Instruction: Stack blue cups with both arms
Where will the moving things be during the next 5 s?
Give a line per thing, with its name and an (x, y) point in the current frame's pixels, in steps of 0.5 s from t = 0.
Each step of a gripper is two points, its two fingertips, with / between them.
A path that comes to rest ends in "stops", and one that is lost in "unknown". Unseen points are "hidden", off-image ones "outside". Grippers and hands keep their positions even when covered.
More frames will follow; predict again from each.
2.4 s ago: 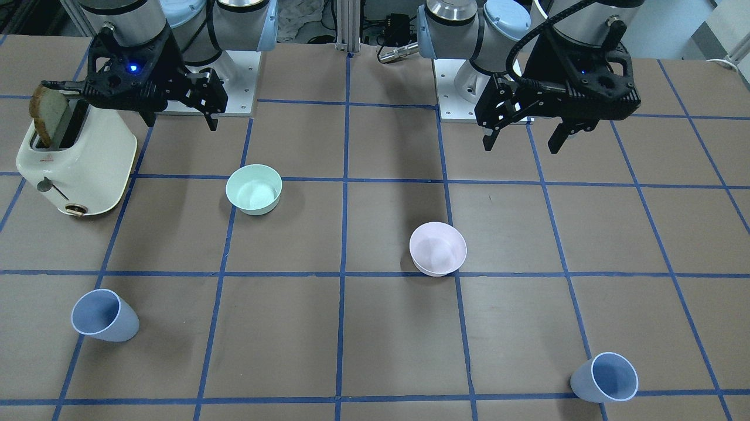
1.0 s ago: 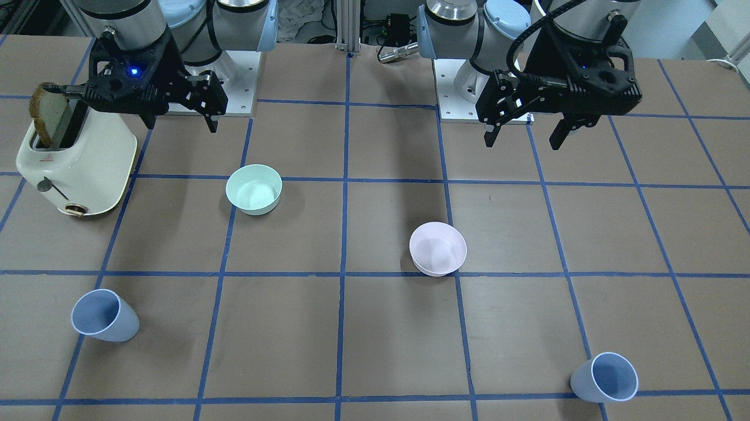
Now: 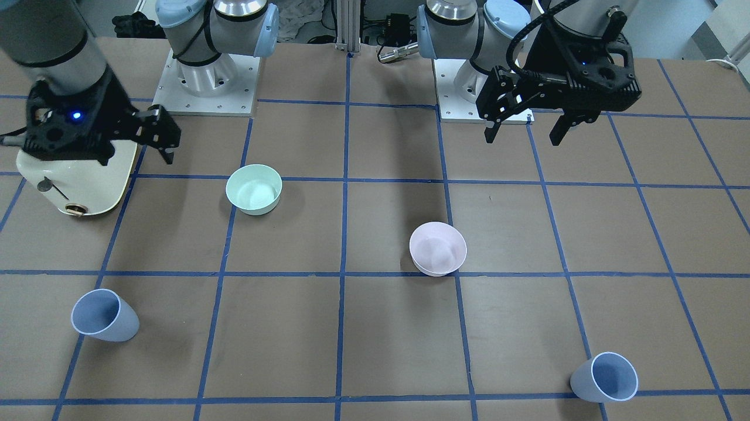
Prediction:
blue cup: (104, 316) (104, 316) (104, 316) (104, 316) (104, 316) (104, 316) (101, 286) (95, 243) (94, 217) stops
blue cup: (605, 378) (605, 378) (605, 378) (605, 378) (605, 378) (605, 378) (590, 371) (569, 362) (487, 332) (382, 296) hidden
robot's left gripper: (549, 143)/(490, 141) (550, 142)/(491, 140) (544, 187)/(488, 184) (560, 300)/(506, 295) (615, 361)/(560, 351) (616, 378)/(568, 369) (601, 377)/(586, 374) (583, 371)/(581, 371) (463, 335)/(460, 335) (334, 275)/(332, 275) (323, 258)/(318, 258)
robot's right gripper: (168, 160)/(108, 161) (75, 257)/(6, 263) (74, 321)/(11, 331) (95, 317)/(39, 327) (101, 310)/(54, 319) (98, 310)/(70, 316) (81, 312)/(79, 313) (64, 253)/(61, 254) (67, 212)/(64, 212) stops

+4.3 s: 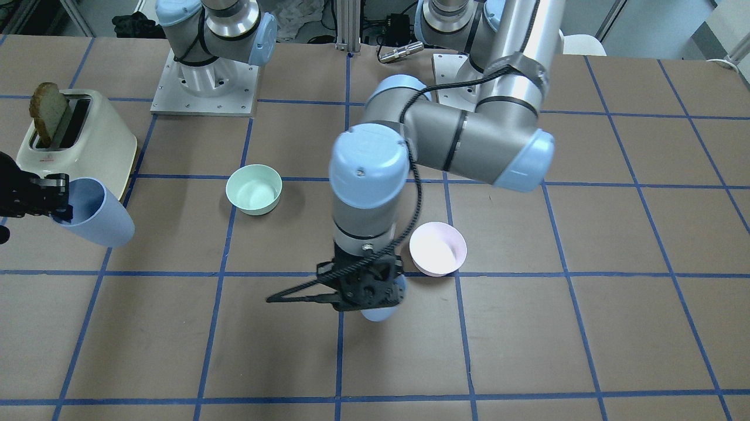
blue cup: (96, 212) (96, 213) (96, 214) (130, 216) (200, 217) (278, 226) (327, 232) (332, 232) (337, 233) (337, 236) (337, 240)
blue cup: (382, 296) hidden hidden hidden (336, 257) stops
robot's left gripper: (362, 294)/(359, 294) (322, 258)/(320, 258) (338, 261)/(313, 263) (420, 250)/(364, 257) (499, 159)/(440, 167) (508, 137)/(453, 144) (520, 163)/(462, 162) stops
robot's right gripper: (69, 212)/(66, 212) (70, 216)/(67, 216) (69, 216)/(66, 216) (79, 214)/(76, 214) (175, 212)/(172, 212) (280, 210)/(277, 210) (309, 229)/(306, 229) (315, 231)/(313, 231) (317, 225)/(314, 225) (323, 226)/(309, 225) (330, 227)/(280, 224)

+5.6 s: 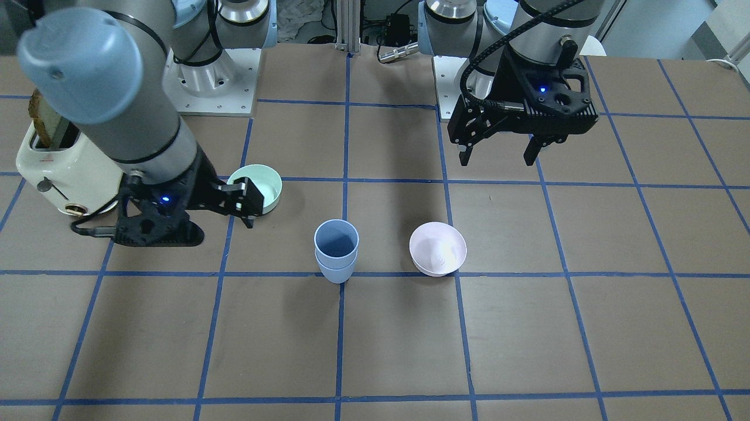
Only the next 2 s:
robot's right gripper: (225, 209)/(164, 210) (181, 155)/(119, 153) (193, 132)/(133, 129) (209, 127)/(149, 125) (210, 122)/(150, 121)

